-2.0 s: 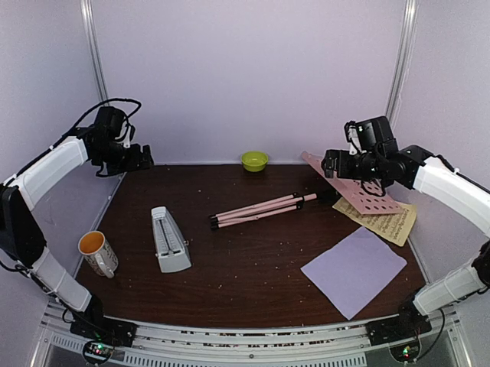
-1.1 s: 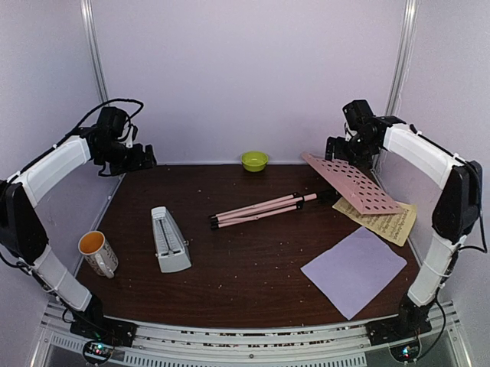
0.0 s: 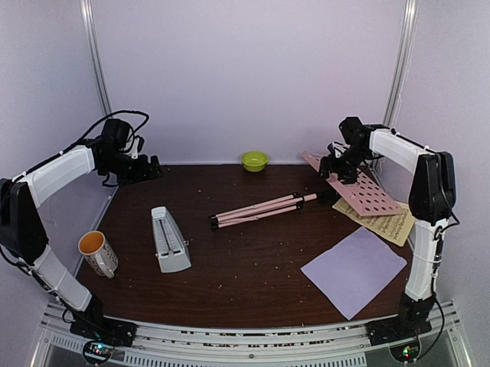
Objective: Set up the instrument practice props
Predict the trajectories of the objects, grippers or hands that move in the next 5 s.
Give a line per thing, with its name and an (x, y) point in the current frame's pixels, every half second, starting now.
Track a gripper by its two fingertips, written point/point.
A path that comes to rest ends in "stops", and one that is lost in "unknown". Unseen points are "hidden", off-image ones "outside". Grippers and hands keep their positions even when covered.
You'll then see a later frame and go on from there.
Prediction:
pink music stand: (320, 195) (321, 196) (326, 182) (332, 165) (335, 145) (322, 111) (315, 92) (312, 84) (312, 81) (314, 80) (311, 86)
robot's left gripper: (139, 181)/(163, 175) (140, 180)/(164, 174) (141, 180)/(165, 174) (142, 174)/(166, 168) (148, 168)/(171, 164) (182, 178)/(205, 182) (229, 167)/(248, 179) (248, 156)/(266, 167) (250, 153)/(270, 165) (245, 152)/(271, 161) (258, 159)/(272, 168)
robot's right gripper: (318, 180)/(336, 184) (328, 185)/(335, 186) (335, 184)/(335, 184) (344, 163)/(344, 163) (343, 124)/(343, 124) (333, 99)/(333, 99) (320, 93)/(320, 93) (314, 85)/(314, 85) (311, 85)/(312, 85) (310, 86)/(310, 86) (311, 90)/(312, 90)

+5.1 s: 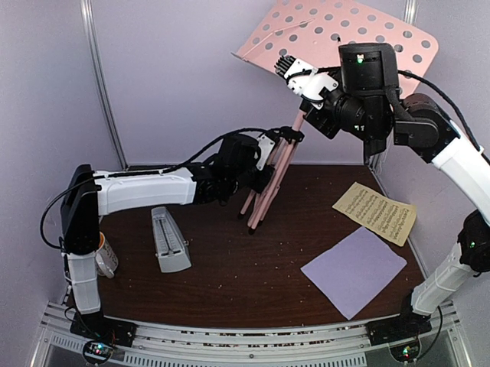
pink music stand: (311, 87) (305, 92) (292, 95) (280, 97) (268, 106) (265, 108) (266, 108) stops
robot's left gripper: (259, 162)/(271, 170) (261, 174)/(266, 179) (256, 167)/(260, 172) (242, 184)/(257, 203) (227, 181)/(250, 206) (225, 185)/(248, 210) (225, 194)/(246, 220) (227, 194)/(248, 220) (227, 196)/(248, 222) (226, 193)/(247, 219) (208, 188)/(233, 212)
robot's right gripper: (311, 92)/(311, 91) (307, 96)/(307, 95) (304, 86)/(304, 86) (279, 104)/(279, 104) (257, 121)/(257, 121) (260, 126)/(262, 119) (266, 126)/(275, 109) (268, 129)/(285, 101) (275, 127)/(304, 88) (267, 162)/(301, 107) (267, 197)/(302, 144)

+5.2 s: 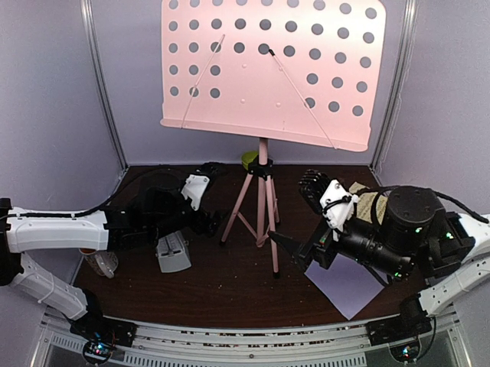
pink music stand: (269, 109) (269, 109) (269, 109) (270, 109) (272, 109) (271, 112) (264, 109) (254, 104) (250, 101) stops
robot's left gripper: (202, 190)/(229, 211) (220, 199)/(242, 221) (235, 199)/(251, 218) (242, 193)/(251, 204) (250, 198)/(251, 201) (246, 202)/(248, 205) (243, 205)/(245, 208) (236, 191)/(238, 194) stops
robot's right gripper: (269, 234)/(301, 189) (263, 240)/(294, 218) (262, 221)/(285, 211) (257, 207)/(272, 201) (267, 204)/(270, 203) (268, 209)/(271, 207) (268, 210)/(272, 208) (262, 194)/(266, 192) (260, 188)/(263, 186) stops

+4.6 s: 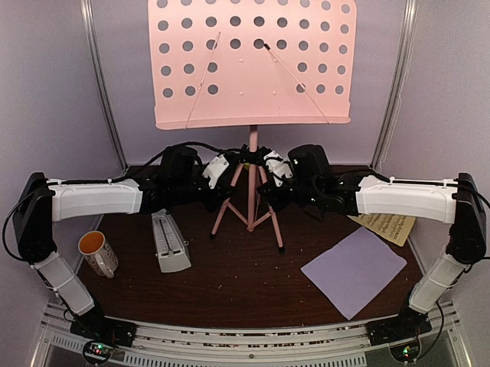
pink music stand: (253, 99) (251, 96) (257, 100) (256, 97) (251, 93) (248, 95) (250, 96) (251, 95) (266, 95) stops
robot's left gripper: (232, 187)/(234, 190) (233, 190)/(235, 192) (233, 195)/(234, 198) (235, 193)/(237, 196) (231, 184)/(233, 186) (229, 190)/(230, 192) (229, 190)/(231, 192) (230, 189)/(232, 191) (208, 194)/(211, 197) (200, 191)/(210, 200) (175, 173)/(198, 189)
robot's right gripper: (261, 188)/(265, 186) (264, 190)/(267, 187) (267, 198)/(270, 195) (269, 195)/(272, 193) (264, 183)/(267, 181) (263, 188)/(266, 186) (264, 190)/(267, 188) (264, 190)/(267, 188) (272, 191)/(276, 188) (271, 194)/(286, 185) (283, 183)/(311, 171)

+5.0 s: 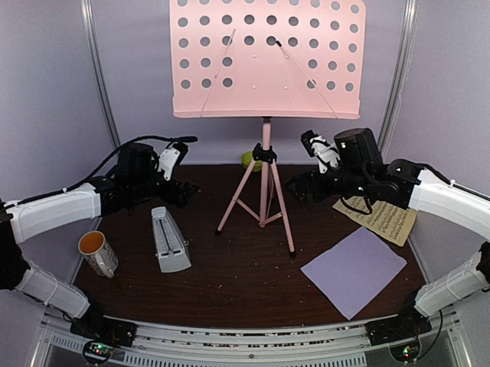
purple music sheet: (354, 271) (354, 271) (345, 268) (325, 286) (325, 293) (321, 293) (317, 290) (319, 291) (314, 293) stops
robot's left gripper: (174, 173)/(197, 188) (172, 187)/(197, 205) (216, 237)/(234, 268) (234, 255)/(246, 288) (251, 268)/(264, 288) (269, 279)/(281, 289) (267, 275)/(282, 282) (276, 268)/(287, 273) (285, 257)/(285, 257) (260, 250)/(269, 254) (254, 277)/(266, 278)
robot's right gripper: (286, 185)/(314, 173) (323, 254)/(349, 245) (318, 282)/(342, 281) (277, 290)/(299, 291) (305, 282)/(324, 286) (332, 299)/(345, 302) (326, 295)/(338, 298) (329, 294)/(341, 298) (330, 283)/(343, 288) (342, 270)/(356, 274) (337, 294)/(350, 295)

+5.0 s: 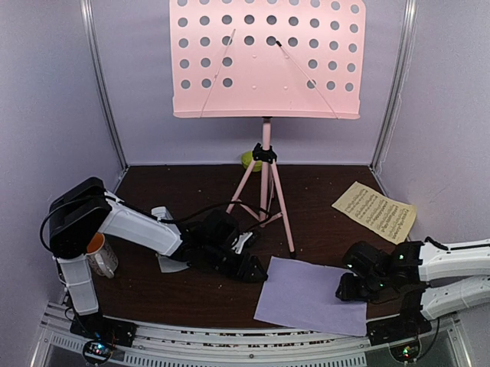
purple music sheet: (313, 296) (300, 290) (290, 283) (282, 271) (264, 244) (256, 219) (274, 240) (289, 245) (305, 242) (330, 233) (316, 233)
robot's left gripper: (254, 277)/(266, 278) (262, 278)/(274, 277) (274, 267)/(285, 266) (278, 253)/(278, 253) (255, 229)/(255, 229) (238, 212)/(238, 212) (264, 239)/(264, 239) (273, 245)/(273, 247) (243, 232)/(249, 277) (223, 244)/(231, 283) (216, 240)/(222, 277)
robot's right gripper: (337, 294)/(349, 295) (322, 288)/(333, 289) (312, 285)/(323, 286) (312, 283)/(326, 284) (332, 241)/(353, 247) (338, 228)/(350, 254) (317, 218)/(324, 254) (321, 232)/(321, 235) (337, 220)/(337, 220) (339, 207)/(339, 207) (337, 204)/(337, 204)

